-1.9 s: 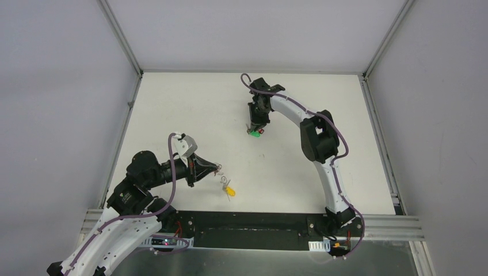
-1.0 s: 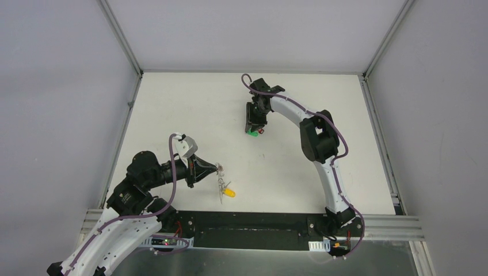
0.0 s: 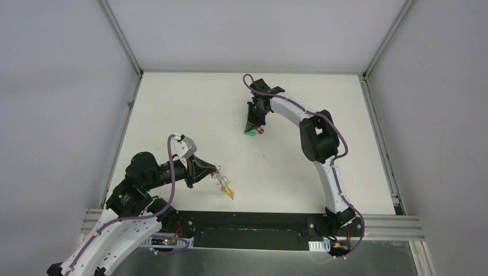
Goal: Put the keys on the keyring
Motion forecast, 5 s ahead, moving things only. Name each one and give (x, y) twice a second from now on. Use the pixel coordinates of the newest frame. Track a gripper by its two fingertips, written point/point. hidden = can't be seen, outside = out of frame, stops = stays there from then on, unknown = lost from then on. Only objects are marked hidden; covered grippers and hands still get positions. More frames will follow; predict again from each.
metal keyring holder with yellow-tagged key: (224, 185) (224, 186) (225, 185) (225, 182) (224, 182) (224, 183) (225, 184) (227, 182) (233, 179) (237, 181) (237, 184)
key with green tag: (249, 133) (249, 137) (250, 137) (249, 138) (250, 137) (249, 138) (251, 140) (269, 145) (273, 152) (262, 166) (249, 175)
robot's left gripper: (216, 166)/(216, 166) (216, 166)/(216, 166) (219, 166)/(219, 166) (220, 164)/(220, 164) (218, 164)/(218, 164) (219, 165)/(219, 165) (219, 165)/(219, 165) (222, 165)/(222, 165) (233, 158)/(233, 158) (237, 162)/(237, 162) (235, 165)/(235, 165)
robot's right gripper: (247, 130)/(247, 130) (250, 138)/(250, 138) (257, 129)/(257, 129) (249, 140)/(253, 140) (246, 136)/(249, 136) (248, 140)/(251, 140) (251, 141)/(251, 141) (268, 136)/(268, 136) (276, 147)/(276, 147) (261, 162)/(261, 162) (248, 169)/(248, 169)

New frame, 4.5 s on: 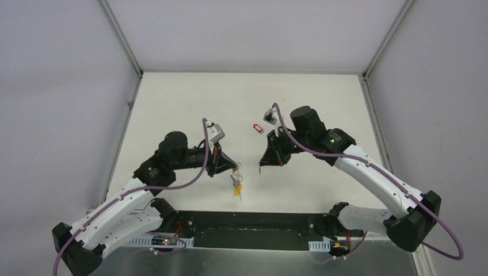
key with green tag: (261, 168) (248, 175) (237, 175) (236, 177) (236, 177) (236, 173) (236, 168) (235, 174) (234, 174) (232, 173) (232, 171)
robot's right gripper: (260, 163)/(260, 163) (248, 169)/(248, 169) (238, 172)/(238, 172) (235, 171)/(235, 170) (235, 167)/(235, 167) (236, 164)/(236, 164) (241, 163)/(241, 163) (237, 171)/(237, 171) (233, 170)/(233, 170) (232, 169)/(232, 169) (233, 166)/(233, 166)

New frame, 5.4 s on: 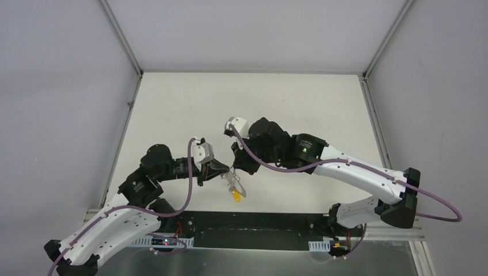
key with green tag: (233, 169) (236, 169) (251, 168) hidden hidden hidden hidden hidden hidden hidden hidden
robot's right gripper: (235, 164)/(235, 164) (236, 163)/(236, 163) (250, 163)/(250, 163) (258, 172)/(260, 171) (252, 158)/(262, 146) (246, 170)/(246, 161) (237, 174)/(236, 171) (236, 174)/(235, 173) (235, 175)/(235, 173) (234, 176)/(234, 176) (233, 169)/(233, 169)

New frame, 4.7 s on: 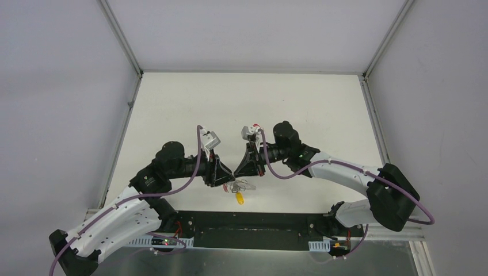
metal keyring holder with yellow-tagged key: (240, 188) (233, 184) (233, 182) (233, 184) (233, 185) (236, 185) (238, 186) (235, 190) (229, 192) stops
robot's left gripper: (233, 170)/(235, 176) (225, 160)/(230, 167) (226, 166)/(231, 171) (233, 163)/(236, 166) (234, 167)/(235, 168) (233, 168)/(234, 168) (232, 169)/(232, 169) (233, 171)/(233, 171) (228, 174)/(228, 174) stops
robot's right gripper: (234, 174)/(234, 174) (234, 166)/(234, 166) (233, 164)/(233, 164) (233, 165)/(234, 165) (234, 166)/(234, 166) (234, 166)/(234, 166) (233, 169)/(234, 165) (236, 173)/(236, 162) (229, 175)/(228, 170) (226, 180)/(225, 177) (224, 178)/(224, 178)

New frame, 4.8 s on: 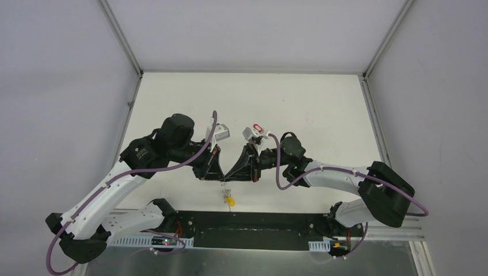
metal keyring holder with yellow-tagged key: (227, 196) (230, 194) (243, 191) (249, 177) (274, 147) (298, 146) (304, 157) (305, 170) (303, 170) (305, 167) (301, 170)
key with green tag: hidden hidden (263, 163) (263, 163) (263, 163) (263, 163) (263, 163) (263, 163) (263, 163) (263, 164) (251, 160)
robot's left gripper: (226, 177)/(226, 177) (220, 162)/(226, 173) (204, 156)/(217, 169) (200, 166)/(219, 169) (212, 175)/(233, 175) (244, 166)/(258, 161) (264, 159)/(276, 152) (263, 163)/(269, 159) (265, 161)/(267, 160) (266, 161)/(266, 161) (254, 151)/(254, 151)
robot's right gripper: (224, 178)/(224, 178) (226, 179)/(226, 179) (242, 176)/(242, 176) (251, 161)/(251, 161) (280, 129)/(280, 129) (309, 132)/(309, 132) (315, 144)/(315, 144) (315, 150)/(315, 150) (315, 151)/(315, 151) (315, 152)/(315, 152) (308, 154)/(308, 154)

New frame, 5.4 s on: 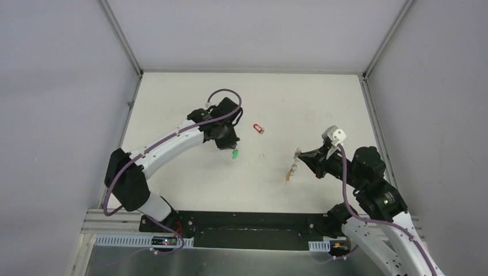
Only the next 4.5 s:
metal keyring holder with yellow-tagged key: (293, 167) (279, 178) (271, 185) (265, 190) stops
key with green tag: (236, 152) (228, 145) (243, 156) (255, 166) (255, 174) (255, 176) (256, 178) (255, 179) (255, 179) (258, 177)
robot's left gripper: (236, 146)/(236, 146) (229, 137)/(229, 137) (245, 141)/(245, 141) (259, 163)/(259, 163) (261, 169)/(261, 169) (261, 174)/(261, 174) (260, 174)/(260, 174) (259, 175)/(259, 175) (259, 176)/(259, 176) (256, 161)/(257, 177)
robot's right gripper: (299, 154)/(299, 154) (288, 160)/(288, 160) (277, 160)/(277, 160) (267, 175)/(267, 175) (264, 178)/(264, 178) (263, 177)/(263, 177) (263, 175)/(263, 175) (263, 175)/(263, 175) (264, 174)/(264, 174) (265, 171)/(265, 171)

